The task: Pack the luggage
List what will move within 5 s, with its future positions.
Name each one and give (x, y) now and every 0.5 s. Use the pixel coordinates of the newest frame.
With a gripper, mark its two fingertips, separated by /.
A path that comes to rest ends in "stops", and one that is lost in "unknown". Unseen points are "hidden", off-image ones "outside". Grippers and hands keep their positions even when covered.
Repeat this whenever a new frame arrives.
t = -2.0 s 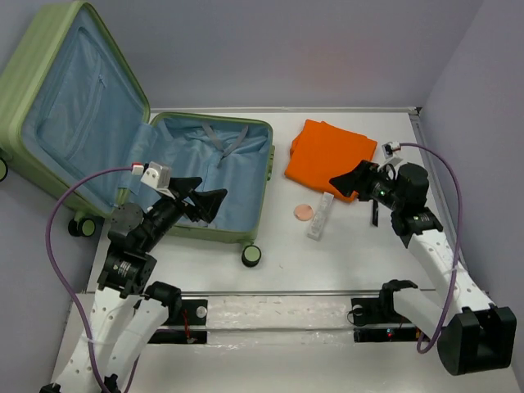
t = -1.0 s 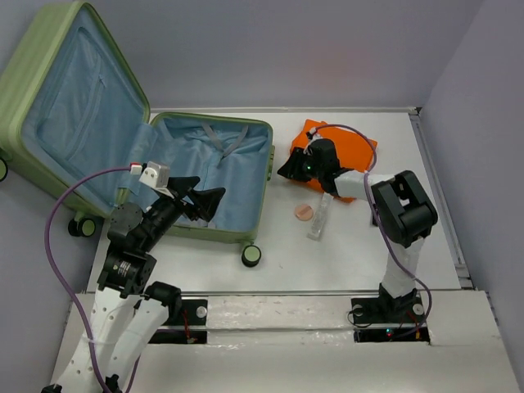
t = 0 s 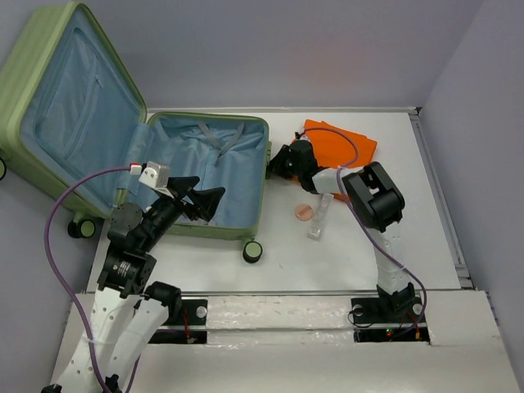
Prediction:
long white box: (320, 216) (320, 216) (320, 216) (320, 216) (320, 216) (304, 203) (273, 180) (225, 183) (203, 189) (197, 191) (197, 191)
round pink puff: (304, 212) (304, 212) (304, 212) (304, 212) (304, 212) (304, 212) (304, 212) (304, 212) hidden (287, 173) hidden
small green tube: (268, 170) (271, 179) (287, 191) (277, 168) hidden hidden hidden hidden hidden hidden (191, 202)
robot's right gripper: (266, 167)/(269, 169) (272, 174)/(276, 175) (290, 191)/(294, 191) (261, 158)/(265, 158) (289, 183)/(311, 184) (319, 210)/(339, 212) (323, 197)/(329, 198) (249, 157)/(271, 156) (298, 212)/(316, 212) (305, 199)/(306, 199) (246, 166)/(269, 161)

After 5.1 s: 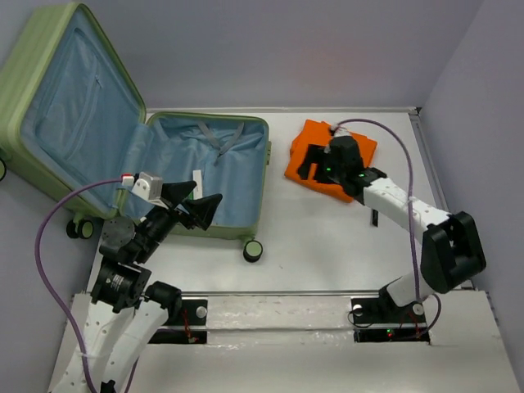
folded orange cloth: (331, 160) (331, 160) (331, 160) (331, 160) (331, 160) (334, 164) (342, 173) (350, 182) (342, 178) stops
slim black tube: (375, 213) (375, 213) (371, 210) (290, 187) (226, 191) (246, 190) hidden hidden hidden hidden hidden
robot's left gripper: (197, 181)/(221, 192) (200, 186)/(224, 201) (197, 187)/(221, 202) (194, 185)/(219, 198) (197, 185)/(222, 196) (198, 183)/(223, 193) (216, 180)/(239, 187) (291, 167)/(317, 176) (306, 151)/(333, 159) (286, 155)/(309, 160) (299, 165)/(321, 168)
robot's right gripper: (298, 171)/(318, 174) (367, 203)/(383, 216) (373, 205)/(375, 207) (278, 144)/(286, 146) (301, 162)/(320, 168) (348, 186)/(364, 198) (364, 205)/(366, 207) (374, 194)/(390, 213) (358, 170)/(369, 182) (355, 174)/(369, 188) (357, 185)/(372, 200)

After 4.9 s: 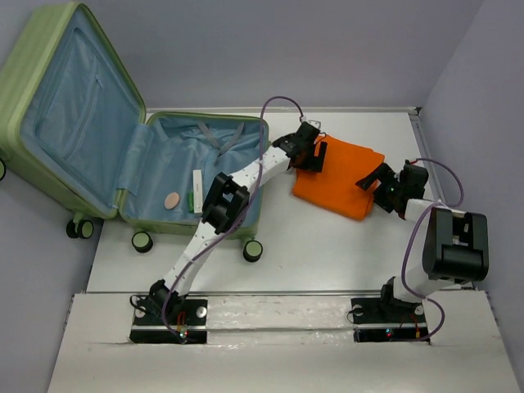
green hard-shell suitcase: (129, 140) (129, 140) (129, 140) (129, 140) (129, 140) (129, 140) (129, 140) (129, 140) (129, 140) (130, 140) (139, 141)
folded orange cloth: (338, 177) (339, 176) (338, 175) (338, 176) (335, 169) (283, 112) (199, 171) stops
robot's left gripper: (296, 165)/(319, 170) (308, 165)/(329, 168) (302, 166)/(324, 169) (318, 169)/(320, 170) (321, 167)/(325, 167) (263, 104)/(267, 103) (156, 119)/(185, 108) (79, 204)/(107, 180) (60, 209)/(82, 183) (57, 179)/(60, 174) (98, 170)/(98, 170)
robot's right gripper: (357, 183)/(372, 198) (353, 184)/(366, 198) (355, 184)/(364, 195) (354, 190)/(356, 193) (346, 178)/(348, 180) (299, 125)/(302, 126) (215, 166)/(234, 167) (222, 159)/(242, 155) (242, 180)/(262, 171) (253, 177)/(275, 171) (264, 179)/(266, 179)

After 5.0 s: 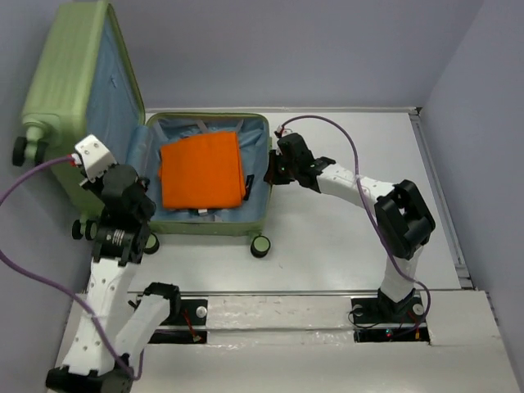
green hard-shell suitcase: (139, 141) (201, 157) (239, 170) (244, 170) (244, 170) (244, 170) (220, 164) (180, 153) (179, 151) (178, 151) (188, 151)
robot's left gripper: (99, 170)/(99, 170) (291, 203)/(317, 225) (167, 114)/(200, 105) (161, 94)/(184, 80) (172, 68)/(190, 58) (203, 87)/(217, 85) (154, 125)/(169, 113) (196, 183)/(214, 176) (152, 133)/(180, 122) (123, 177)/(151, 160) (124, 180)/(151, 163)
robot's right gripper: (264, 179)/(266, 179) (275, 173)/(277, 173) (309, 178)/(311, 178) (337, 142)/(340, 142) (282, 251)/(282, 251) (290, 229)/(290, 229) (302, 187)/(302, 187) (261, 111)/(281, 115) (269, 156)/(289, 153) (262, 131)/(272, 147) (253, 119)/(253, 131)

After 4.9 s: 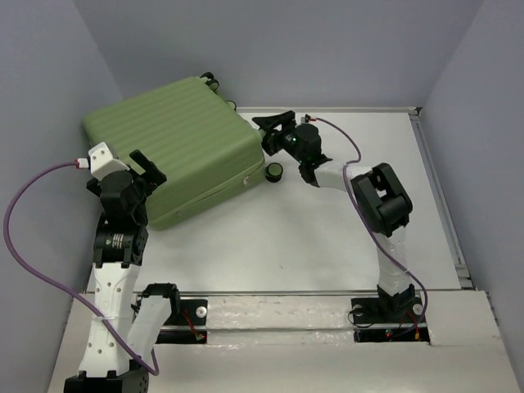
green hard-shell suitcase: (178, 151) (226, 153) (261, 156) (258, 156) (258, 155) (256, 154) (249, 152) stops
robot's left gripper: (124, 180)/(151, 163) (124, 180)/(152, 162) (136, 148)/(162, 133) (134, 111)/(152, 93) (163, 124)/(179, 109) (175, 154)/(188, 137) (163, 173)/(175, 153) (157, 113)/(181, 100) (220, 207)/(235, 205) (232, 217)/(246, 216) (243, 219)/(258, 219)
robot's right gripper: (254, 118)/(255, 133) (286, 126)/(288, 139) (336, 120)/(341, 130) (355, 100)/(373, 111) (340, 167)/(340, 167) (323, 162)/(323, 162) (312, 144)/(313, 144) (311, 182)/(313, 182) (309, 197)/(315, 193) (304, 193)/(308, 187) (304, 189)/(304, 188)

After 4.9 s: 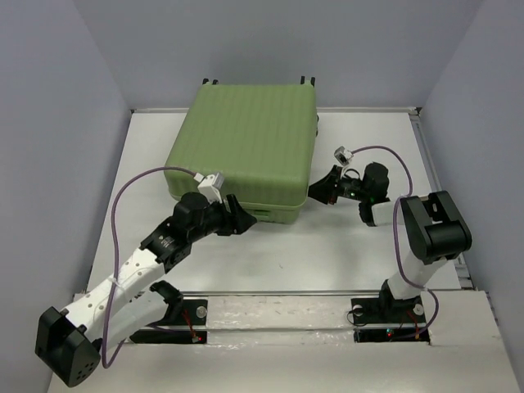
green hard-shell suitcase: (246, 151) (246, 151) (246, 149) (246, 147) (246, 147) (248, 146) (262, 151) (275, 155) (286, 155) (306, 155) (310, 156)
robot's left gripper: (241, 219)/(256, 219) (259, 221)/(273, 223) (283, 192)/(299, 195) (270, 186)/(292, 189) (146, 144)/(171, 132) (178, 144)/(196, 136) (195, 159)/(213, 153) (211, 174)/(228, 169) (221, 175)/(240, 171) (283, 205)/(303, 210) (185, 113)/(206, 100)
robot's right gripper: (304, 190)/(304, 188) (304, 188)/(304, 188) (297, 211)/(297, 211) (282, 217)/(282, 217) (279, 217)/(279, 217) (270, 215)/(270, 215) (196, 224)/(196, 224) (223, 266)/(229, 258) (304, 177)/(329, 174) (358, 115)/(381, 120) (349, 110)/(370, 110)

